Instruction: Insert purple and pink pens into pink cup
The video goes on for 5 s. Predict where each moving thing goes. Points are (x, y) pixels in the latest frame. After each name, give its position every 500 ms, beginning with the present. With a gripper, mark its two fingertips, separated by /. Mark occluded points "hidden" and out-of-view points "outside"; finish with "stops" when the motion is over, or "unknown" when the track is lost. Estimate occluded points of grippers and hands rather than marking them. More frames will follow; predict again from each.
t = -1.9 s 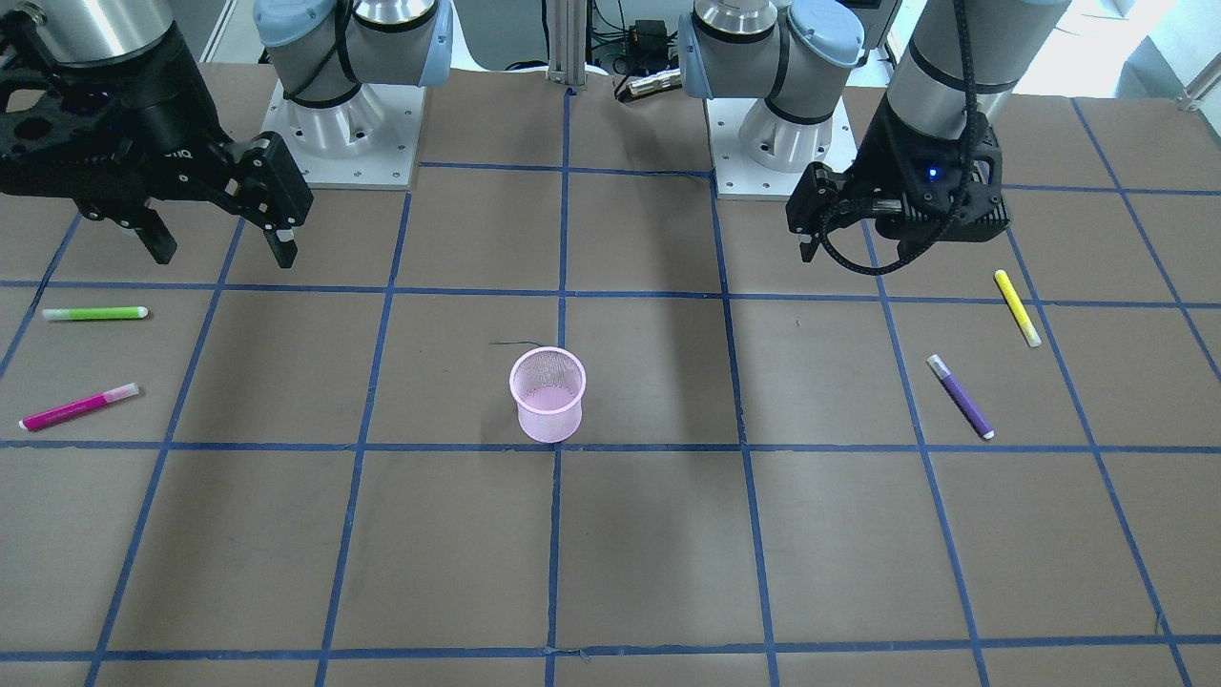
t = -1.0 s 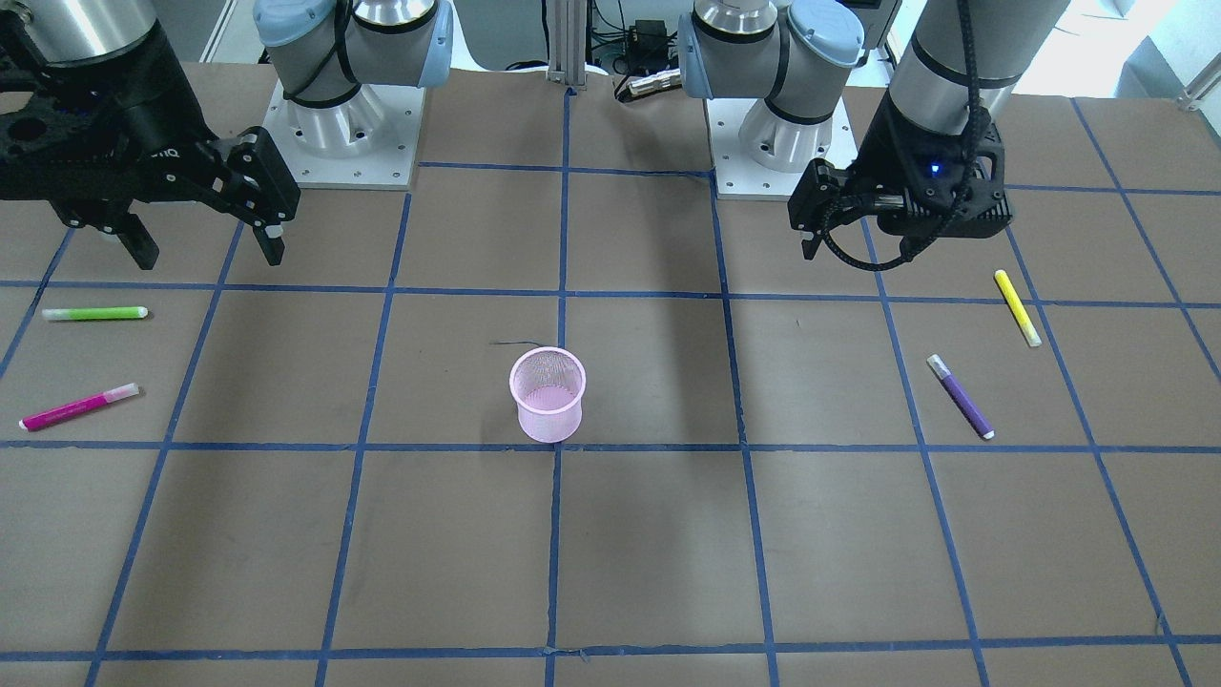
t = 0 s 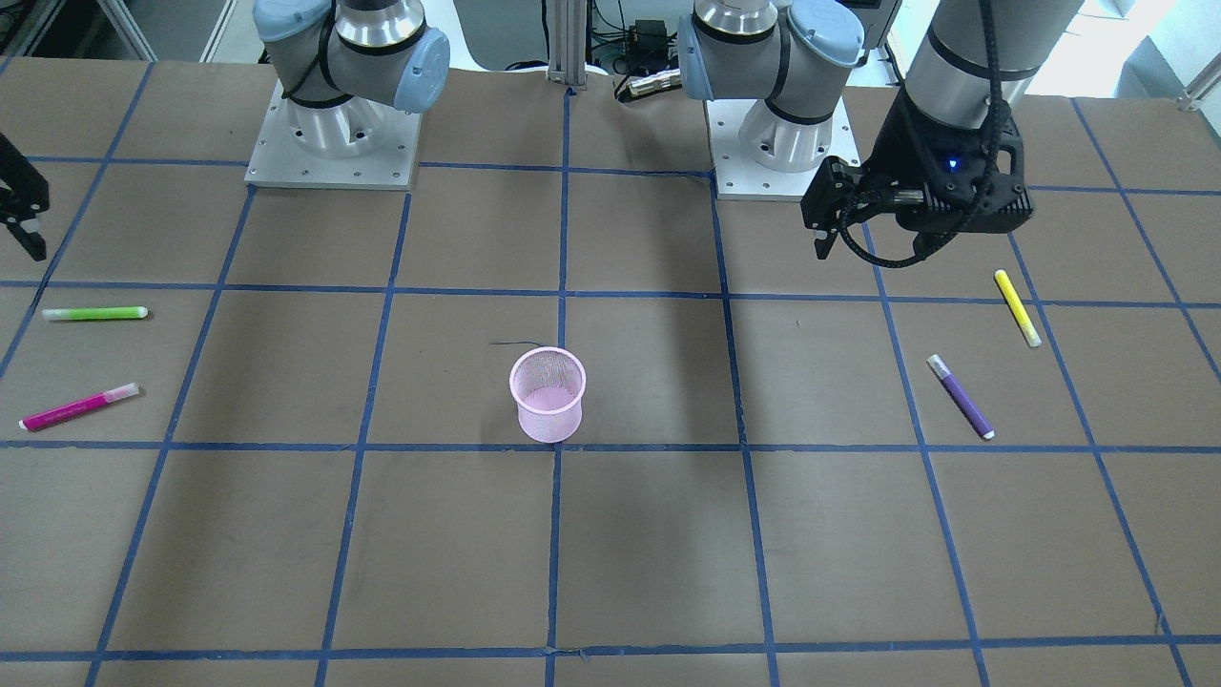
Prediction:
pink pen: (80, 406) (80, 406) (80, 406) (80, 406) (80, 406) (80, 406) (80, 406) (79, 411) (61, 416) (81, 401) (157, 377)
purple pen: (960, 397) (960, 397) (960, 397) (960, 397) (960, 397) (960, 397) (960, 397) (959, 397) (965, 400) (984, 407) (1005, 412)
robot's left gripper: (915, 257)/(826, 256) (997, 272)/(914, 282) (1080, 324)/(1016, 349) (1057, 386)/(1003, 413) (1040, 412)/(993, 439) (1021, 415)/(977, 442) (1007, 415)/(968, 440) (994, 421)/(970, 437) (986, 427)/(978, 432) (1020, 446)/(1011, 451) (1056, 450)/(1046, 456)
robot's right gripper: (23, 255)/outside outside outside outside (14, 382)/(0, 446) (37, 399)/(31, 455) (46, 406)/(42, 449) (37, 423)/(36, 437) (27, 424)/(26, 435) outside (25, 355)/(20, 369)

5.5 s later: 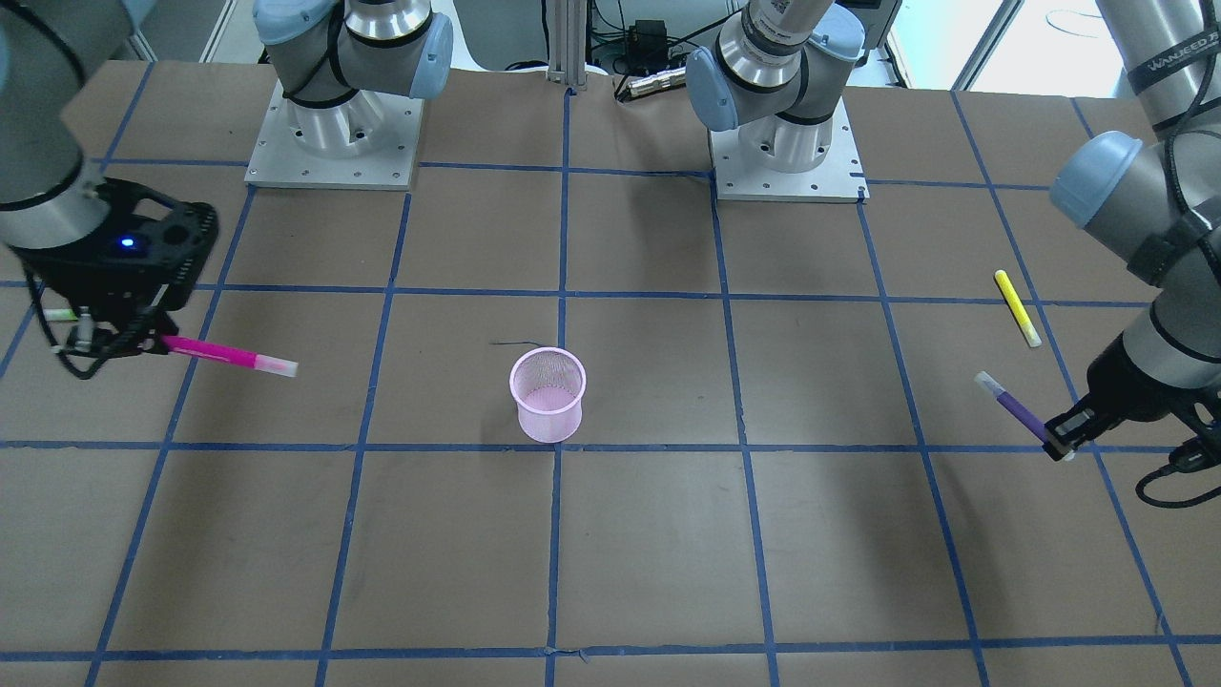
pink pen: (225, 355) (362, 357) (489, 360) (515, 374) (537, 386) stops
purple pen: (1025, 416) (1022, 417) (1020, 418) (1015, 420) (1009, 424) (940, 434) (837, 433) (725, 412) (619, 391) (593, 387) (572, 387)
robot's left gripper: (1059, 448)/(1048, 454) (1057, 449)/(1046, 454) (1055, 451)/(1044, 456) (1053, 452)/(1042, 457) (1044, 458)/(1032, 463) (1018, 468)/(1006, 473) (866, 472)/(852, 477) (733, 448)/(718, 453) (644, 414)/(630, 419) (609, 397)/(596, 403) (587, 394)/(574, 400)
robot's right gripper: (167, 335)/(160, 348) (361, 328)/(355, 340) (446, 331)/(441, 343) (479, 339)/(476, 349) (494, 346)/(489, 363) (484, 330)/(462, 378) (412, 318)/(357, 370) (361, 311)/(281, 355) (365, 291)/(259, 315) (352, 260)/(245, 270) (351, 258)/(246, 262)

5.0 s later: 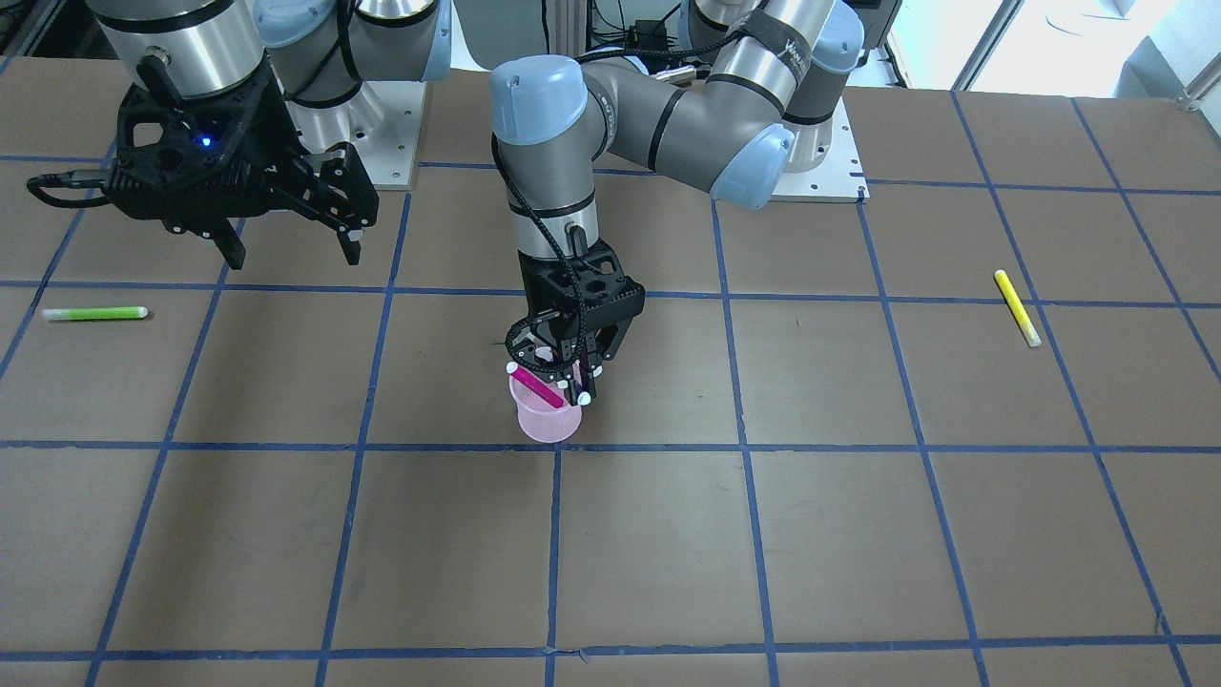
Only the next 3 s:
robot's left gripper: (586, 395)/(573, 400) (579, 397)/(564, 403) (597, 384)/(538, 405) (665, 411)/(587, 427) (776, 383)/(695, 393) (873, 310)/(788, 316) (910, 262)/(821, 265)

